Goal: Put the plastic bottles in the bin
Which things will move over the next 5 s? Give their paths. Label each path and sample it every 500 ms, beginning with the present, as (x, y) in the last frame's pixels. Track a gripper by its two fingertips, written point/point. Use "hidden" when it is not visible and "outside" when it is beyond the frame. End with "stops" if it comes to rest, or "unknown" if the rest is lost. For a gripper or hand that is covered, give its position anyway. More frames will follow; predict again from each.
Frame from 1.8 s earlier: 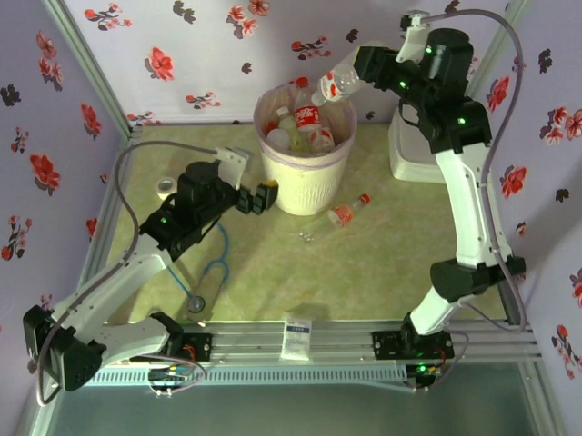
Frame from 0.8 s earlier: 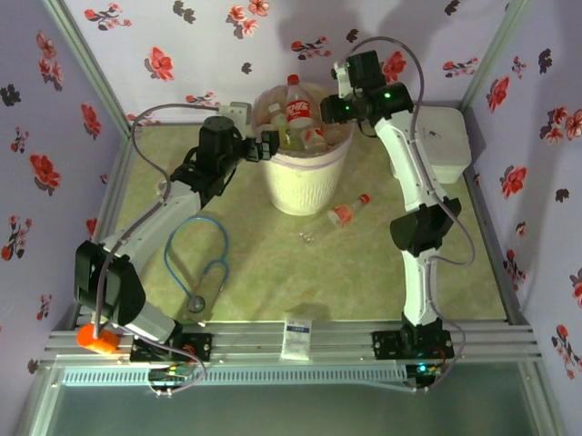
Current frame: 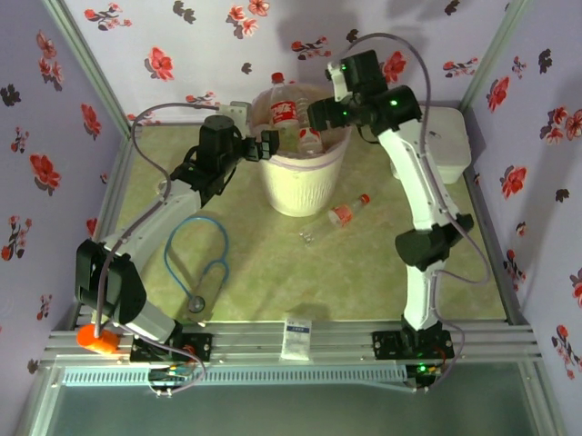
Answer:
clear bottle with white cap: (311, 122) (329, 126) stops
bottle with orange label and red cap: (333, 219) (333, 219) (333, 219) (333, 219) (330, 219) (328, 220) (327, 222) (333, 223) (359, 204) (370, 143) (342, 111)
robot's left gripper: (238, 127)/(271, 128) (234, 128)/(267, 129) (229, 128)/(263, 128) (212, 133)/(247, 136) (212, 192)/(243, 191) (215, 193)/(246, 190) (217, 192)/(247, 189) (218, 192)/(247, 189) (225, 166)/(254, 163) (230, 148)/(256, 140) (229, 143)/(254, 133)
robot's right gripper: (315, 114)/(347, 106) (325, 108)/(344, 105) (317, 114)/(338, 113) (395, 132)/(423, 147) (366, 189)/(381, 211) (343, 192)/(355, 210) (325, 209)/(338, 226) (326, 214)/(336, 227) (354, 198)/(366, 207) (376, 137)/(389, 143) (323, 88)/(337, 91)

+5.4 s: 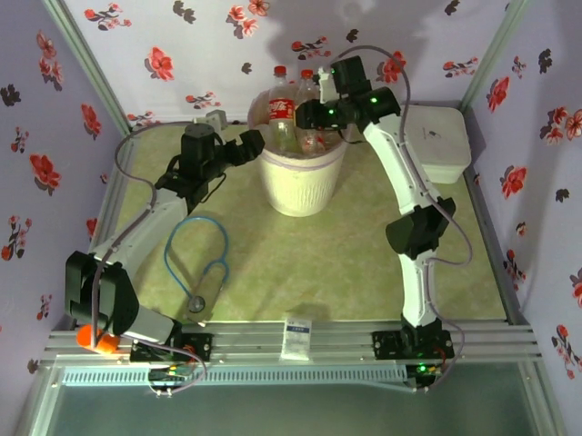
robot's left gripper: (233, 143)/(257, 133) (233, 141)/(257, 131) (230, 107)/(256, 98) (272, 110)/(291, 106) (271, 110)/(290, 108) (240, 94)/(270, 94) (156, 178)/(194, 172) (151, 207)/(184, 200) stops
robot's right gripper: (298, 119)/(312, 119) (296, 123)/(319, 123) (312, 108)/(336, 109) (308, 117)/(324, 118) (306, 116)/(322, 119) (333, 102)/(357, 108) (393, 172)/(426, 183) (404, 216)/(437, 225) (405, 204)/(436, 215) (398, 206)/(428, 214) (400, 203)/(431, 211)

